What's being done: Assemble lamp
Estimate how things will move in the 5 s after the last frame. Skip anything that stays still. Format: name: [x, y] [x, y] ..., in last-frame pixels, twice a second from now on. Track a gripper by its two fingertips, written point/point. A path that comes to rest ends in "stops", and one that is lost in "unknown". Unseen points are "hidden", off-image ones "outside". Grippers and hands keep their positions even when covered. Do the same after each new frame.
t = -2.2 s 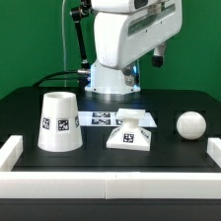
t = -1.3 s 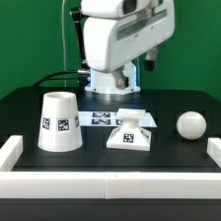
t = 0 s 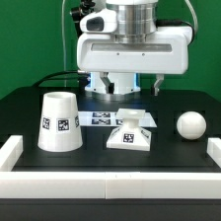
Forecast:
white lamp base: [129, 132] [129, 132] [129, 132] [130, 132] [131, 132] [136, 135] [150, 143] [177, 155] [201, 161] [205, 162] [205, 162]
gripper: [113, 93]/[150, 94] [115, 102]/[151, 102] [115, 110]/[150, 111] [114, 117]/[150, 117] [119, 117]/[145, 117] [119, 117]/[146, 117] [131, 126]/[160, 125] [162, 138]/[194, 136] [191, 148]/outside [185, 148]/outside [182, 124]/outside

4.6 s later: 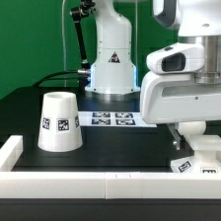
white lamp bulb: [191, 125] [191, 125] [191, 125] [191, 125] [191, 125] [191, 125] [191, 125] [191, 125] [193, 125] [191, 126] [189, 118]
gripper: [185, 148]/outside [182, 120]/outside [173, 115]/[212, 116] [171, 113]/[209, 115] [172, 108]/[208, 112] [176, 111]/[212, 115] [177, 112]/[213, 115] [177, 119]/[212, 121] [178, 124]/[212, 127] [179, 125]/[207, 127] [176, 119]/[205, 120]

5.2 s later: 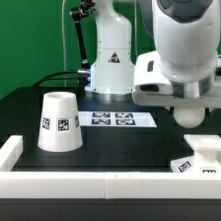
white lamp bulb: [189, 113] [191, 108] [196, 88] [203, 83] [205, 83] [203, 82] [205, 80] [212, 92] [215, 103] [210, 109] [210, 109]
gripper: [175, 113]/[205, 113] [176, 110]/[208, 110] [177, 82]/[212, 80] [185, 83]/[219, 80] [193, 80]/outside [187, 81]/outside [187, 75]/outside [195, 84]/outside [199, 95]/outside [194, 103]/outside [192, 102]/outside

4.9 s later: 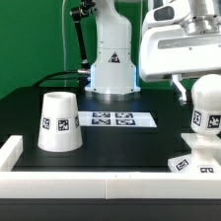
white lamp bulb: [209, 109] [211, 110] [212, 112] [213, 112] [212, 113] [212, 113] [212, 113] [210, 113] [211, 111] [209, 110] [207, 110]
gripper: [192, 102]/outside [188, 103]/outside [191, 85]/outside [185, 95]/outside [188, 94]/outside [188, 100]/outside [191, 104]/outside [194, 104]/outside [192, 101]/outside [191, 100]/outside [193, 100]/outside

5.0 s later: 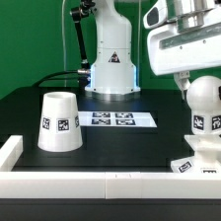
white lamp bulb: [207, 110] [208, 111] [210, 111] stops
gripper: [193, 100]/outside [200, 99]/[217, 100] [204, 99]/[216, 101] [193, 101]/outside [189, 102]/outside [195, 104]/outside [195, 106]/outside [204, 108]/outside [209, 108]/[215, 100] [208, 108]/[214, 101] [200, 107]/[219, 102]

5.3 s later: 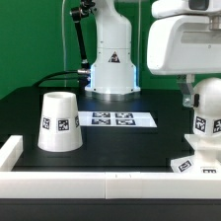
white lamp bulb: [211, 112] [208, 112] [205, 112] [207, 111] [210, 111] [209, 112] stops
gripper: [195, 106]/outside [188, 105]/outside [184, 104]/outside [191, 103]/outside [208, 101]/outside [210, 101]/outside [199, 102]/outside [192, 100]/outside [190, 101]/outside [193, 103]/outside [206, 105]/[217, 97]

